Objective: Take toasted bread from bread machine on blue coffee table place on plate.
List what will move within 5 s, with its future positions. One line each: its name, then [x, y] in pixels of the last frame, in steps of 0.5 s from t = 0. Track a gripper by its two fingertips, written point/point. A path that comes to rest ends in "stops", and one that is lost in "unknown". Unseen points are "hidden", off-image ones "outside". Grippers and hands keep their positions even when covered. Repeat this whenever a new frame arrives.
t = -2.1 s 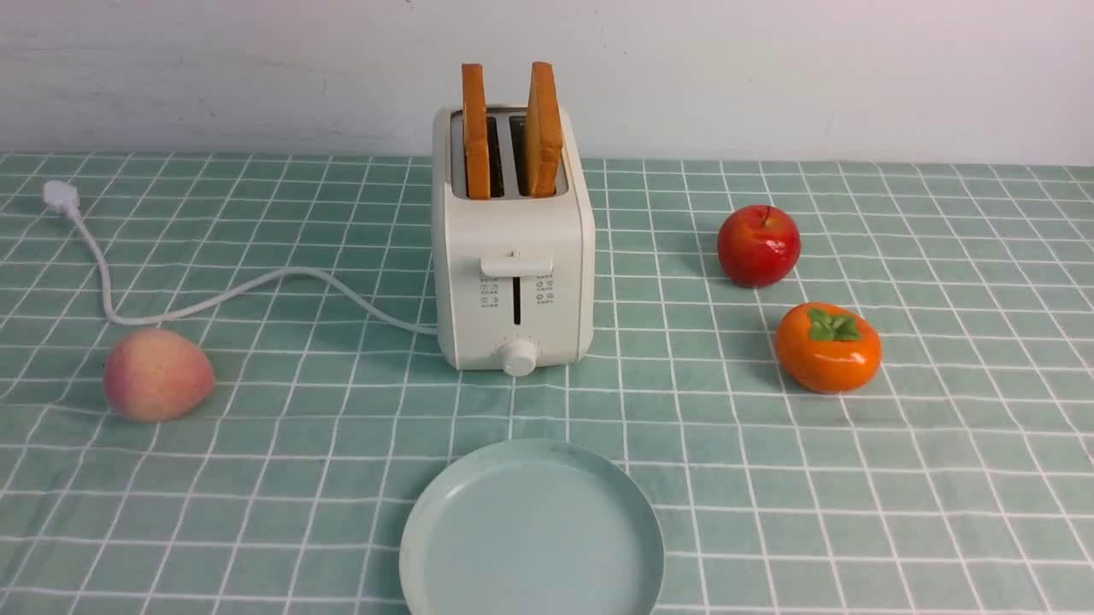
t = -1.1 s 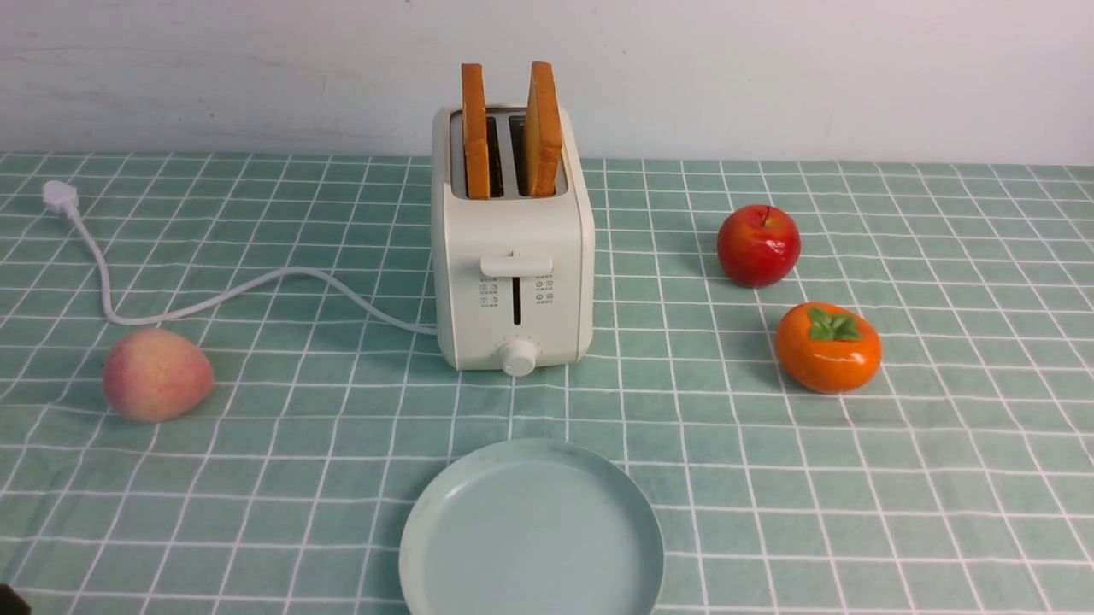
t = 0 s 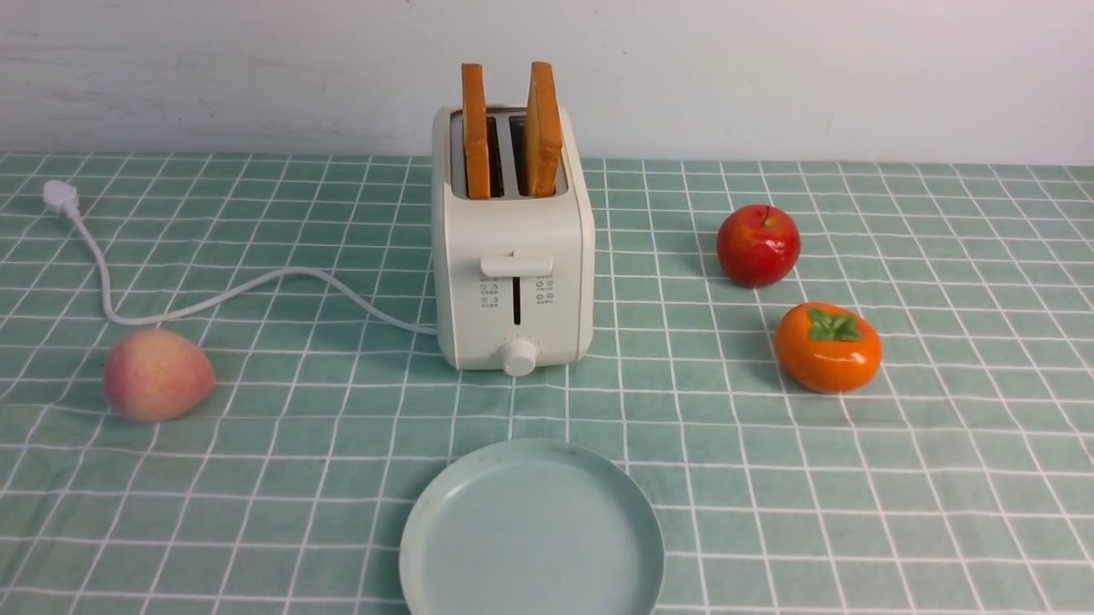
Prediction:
toasted bread slice: [475, 147] [475, 147] [475, 147] [475, 147] [477, 147] [452, 149] [382, 153] [492, 392] [494, 463] [442, 496] [460, 503]
robot's left gripper: outside [92, 587]/[92, 587] [247, 464]/[247, 464] [409, 226]/[409, 226] [465, 113]/[526, 105] [462, 135]/[477, 134] outside [470, 369]/[487, 366] [538, 519]/[560, 510] [435, 515]/[472, 511] [381, 445]/[401, 445]
robot's right gripper: outside outside outside [1073, 535]/[1078, 536] [1072, 548]/[1078, 549] [1071, 548]/[1079, 549] [1070, 548]/[1079, 548] [1062, 550]/[1073, 550] [1050, 543]/[1064, 543] [1049, 542]/[1063, 543] [1032, 530]/[1048, 531]

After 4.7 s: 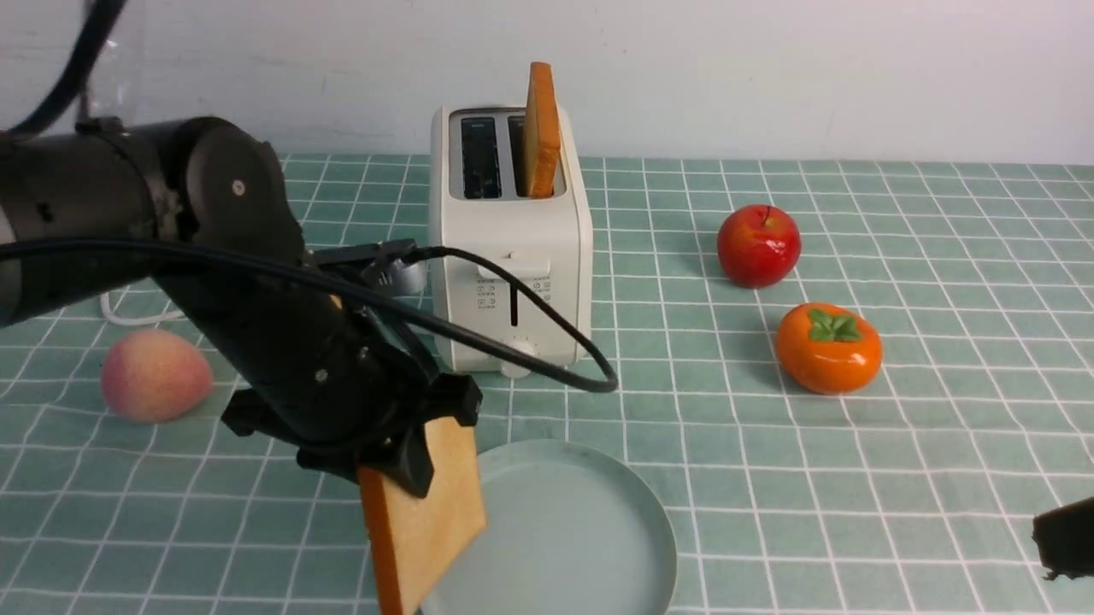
toasted bread slice: [421, 509] [487, 500] [538, 499] [528, 529] stops
toasted bread slice: [542, 145] [542, 145] [542, 145] [542, 145] [542, 145] [542, 145] [542, 145] [544, 138] [596, 89] [616, 225] [540, 520]
robot's left gripper: [406, 486]/[428, 485] [376, 433]/[396, 433] [520, 514]/[537, 510] [465, 530]/[529, 531] [377, 397]/[415, 404] [271, 389]/[271, 389] [102, 547]/[102, 547] [85, 602]/[85, 602] [81, 612]/[81, 612] [71, 594]/[71, 594] [76, 591]/[76, 591]
robot's right gripper: [1046, 541]/[1062, 542] [1029, 525]/[1046, 526] [1019, 499]/[1035, 501] [1018, 494]/[1034, 496] [1016, 457]/[1033, 459] [844, 162]/[861, 165] [580, 90]/[625, 92] [527, 130]/[576, 131] outside [685, 259]/[697, 256] [561, 472]/[569, 471]

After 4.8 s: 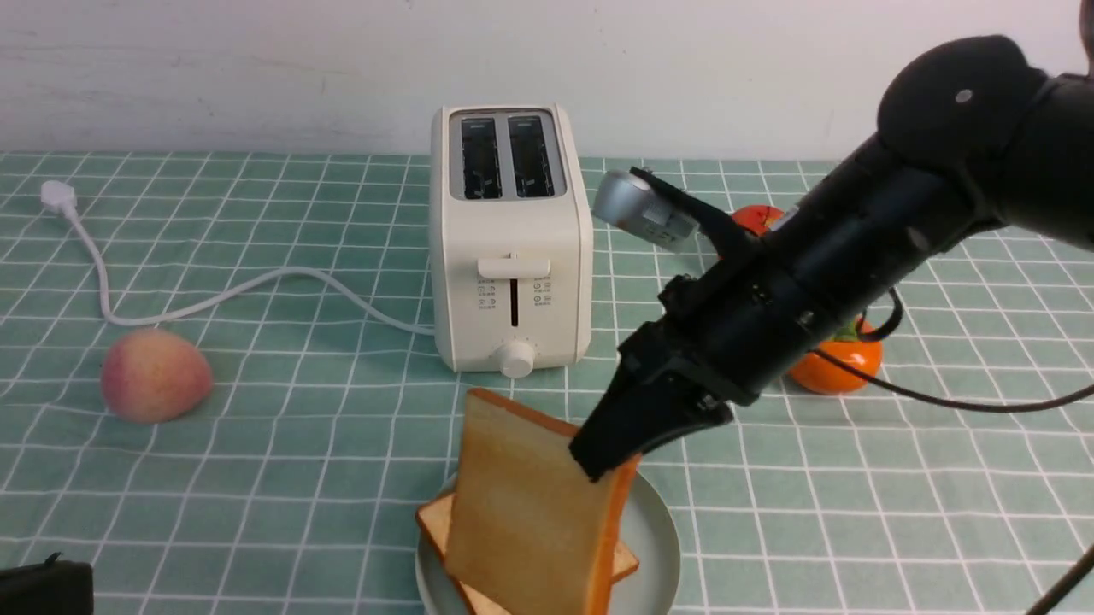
toasted bread slice: [537, 514] [544, 529] [552, 544] stops
robot's left gripper: [73, 588]/[73, 588] [83, 611]/[83, 611] [83, 613]/[83, 613] [74, 552]/[74, 552] [87, 499]/[87, 499] [88, 498]/[88, 498] [88, 499]/[89, 499] [6, 596]/[8, 596] outside stops
robot's right gripper: [585, 458]/[594, 456] [553, 489]/[564, 489] [631, 442]/[677, 427] [1087, 107]/[1088, 107] outside outside outside outside outside outside outside

